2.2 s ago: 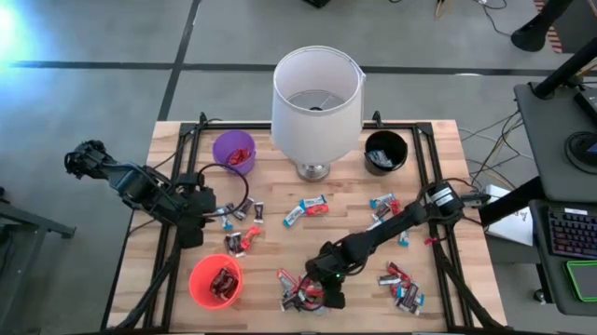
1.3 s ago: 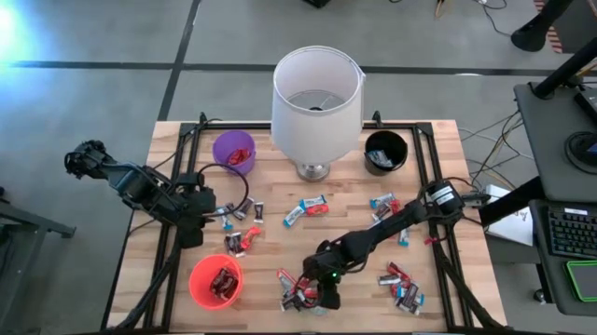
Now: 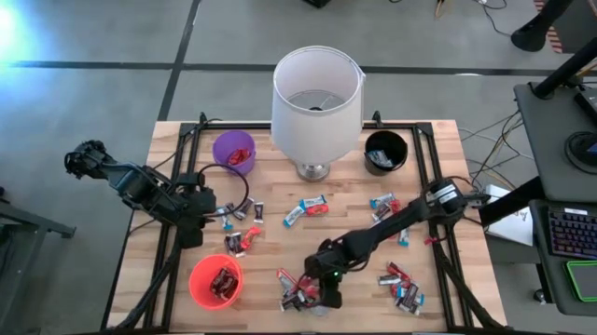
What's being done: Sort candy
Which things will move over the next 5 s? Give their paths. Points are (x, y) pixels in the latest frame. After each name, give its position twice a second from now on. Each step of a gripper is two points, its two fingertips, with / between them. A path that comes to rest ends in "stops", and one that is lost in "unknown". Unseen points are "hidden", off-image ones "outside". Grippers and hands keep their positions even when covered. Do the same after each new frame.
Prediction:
red-wrapped candy bar: (311, 291) (305, 264) (280, 223) (275, 220) (277, 223) (277, 221) (275, 219) (267, 209) (251, 183) (235, 158) (229, 145)
robot's left gripper: (214, 212)/(214, 220) (232, 211)/(232, 219) (250, 215)/(250, 227) (268, 219)/(268, 232) (273, 214)/(274, 227) (275, 212)/(276, 222) (275, 217)/(275, 218) (265, 204)/(265, 204) (236, 164)/(236, 164) (221, 138)/(221, 139) (221, 134)/(222, 139)
robot's right gripper: (321, 291)/(321, 291) (308, 261)/(308, 261) (283, 225)/(283, 225) (279, 222)/(279, 222) (281, 224)/(281, 224) (281, 223)/(281, 223) (281, 224)/(281, 223) (282, 226)/(283, 217) (296, 229)/(299, 220) (298, 228)/(301, 220) (302, 229)/(305, 220)

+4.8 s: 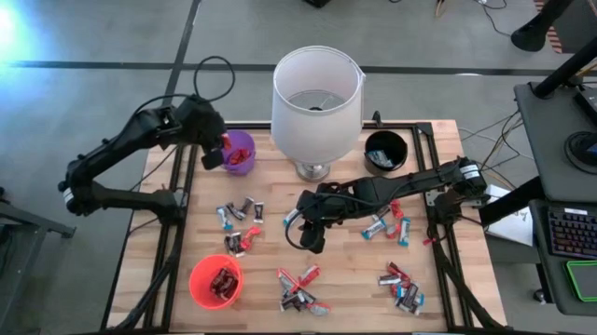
red-wrapped candy bar: (226, 142) (233, 149) (237, 154) stops
robot's left gripper: (221, 136)/(222, 138) (222, 136)/(224, 142) (228, 147)/(229, 153) (225, 150)/(226, 156) stops
robot's right gripper: (300, 228)/(303, 220) (307, 229)/(310, 220) (316, 231)/(320, 223) (350, 223)/(358, 221) (363, 226)/(371, 227) (370, 226)/(378, 228) (372, 226)/(379, 228) (371, 227)/(378, 229) (372, 232)/(372, 232) (376, 228)/(377, 228) (385, 194)/(386, 194)

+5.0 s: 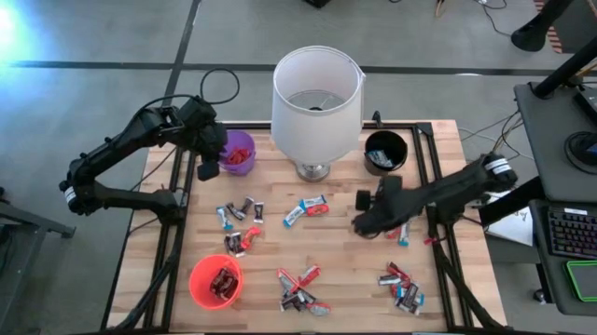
robot's left gripper: (225, 153)/(226, 159) (226, 153)/(227, 158) (227, 151)/(229, 157) (227, 151)/(229, 157) (227, 151)/(229, 156) (229, 159)/(232, 166) (231, 183)/(236, 190) (239, 196)/(246, 201) (253, 201)/(261, 206) (255, 208)/(263, 213) (251, 210)/(260, 214)
robot's right gripper: (385, 194)/(386, 194) (401, 164)/(402, 164) (397, 145)/(398, 145) (392, 138)/(396, 138) (389, 138)/(397, 138) (389, 131)/(397, 131) (387, 134)/(395, 134) (385, 138)/(393, 137) (388, 141)/(395, 139) stops

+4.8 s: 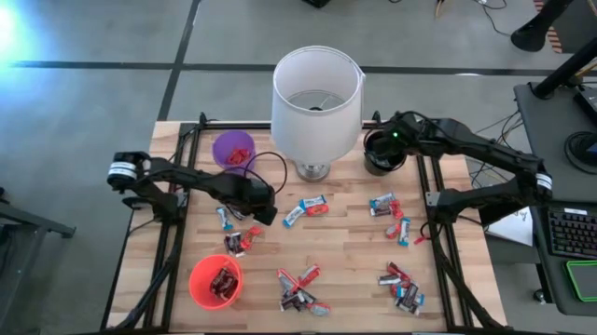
robot's left gripper: (251, 210)/(260, 214) (254, 211)/(263, 215) (256, 213)/(260, 214) (263, 214)/(264, 214) (253, 218)/(253, 218) (227, 251)/(227, 251) (210, 277)/(210, 277) (209, 268)/(209, 276) (211, 229)/(212, 237) (203, 205)/(204, 213) (199, 201)/(201, 209)
robot's right gripper: (389, 142)/(397, 140) (393, 141)/(400, 138) (393, 141)/(400, 138) (393, 141)/(400, 138) (393, 141)/(400, 139) (393, 141)/(400, 139) (393, 141)/(400, 140) (391, 144)/(398, 142) (380, 167)/(386, 164) (360, 201)/(365, 196) (326, 229)/(328, 223)

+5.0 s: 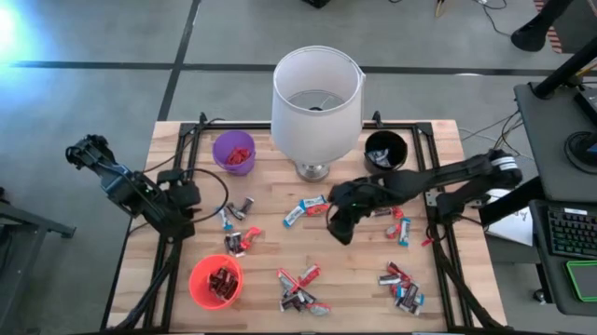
red-wrapped candy bar: (310, 275) (310, 275) (310, 276) (309, 278) (308, 278) (308, 278) (308, 278) (298, 262) (286, 239) (277, 218) (268, 197)
robot's left gripper: (199, 201)/(201, 209) (198, 196)/(199, 204) (197, 196)/(198, 203) (198, 196)/(199, 204) (198, 197)/(199, 204) (198, 196)/(199, 204) (198, 196)/(199, 204) (203, 192)/(204, 200) (211, 188)/(214, 195) (221, 175)/(224, 182) (231, 181)/(235, 191)
robot's right gripper: (326, 229)/(328, 223) (317, 260)/(318, 254) (306, 265)/(305, 258) (309, 273)/(308, 265) (312, 272)/(310, 265) (314, 275)/(313, 268) (315, 272)/(314, 270) (312, 258)/(312, 258) (276, 220)/(276, 219) (273, 197)/(273, 197) (273, 191)/(273, 191)

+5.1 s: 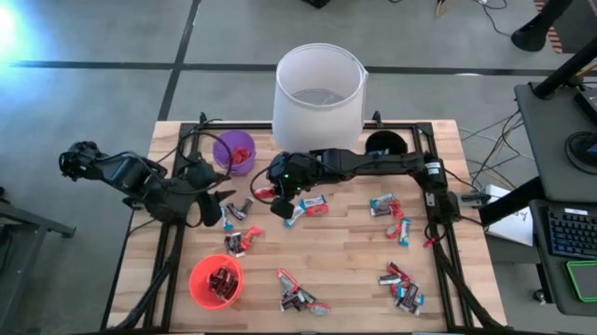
red-wrapped candy bar: (266, 193) (260, 188) (260, 192) (261, 203) (257, 210) (254, 210) (252, 208) (249, 205) (248, 204) (246, 202) (234, 186)
robot's left gripper: (231, 179)/(235, 191) (240, 189)/(243, 201) (239, 183)/(242, 195) (239, 184)/(241, 196) (239, 189)/(241, 202) (238, 202)/(237, 215) (241, 199)/(240, 213) (246, 198)/(244, 210) (245, 205)/(245, 205) (242, 204)/(242, 204) (228, 185)/(228, 185)
robot's right gripper: (272, 190)/(272, 190) (268, 187)/(268, 187) (269, 191)/(269, 191) (268, 200)/(268, 200) (265, 210)/(266, 210) (259, 208)/(259, 207) (257, 204)/(258, 203) (254, 201)/(254, 201) (253, 201)/(253, 201) (251, 204)/(254, 199) (260, 226)/(263, 219)

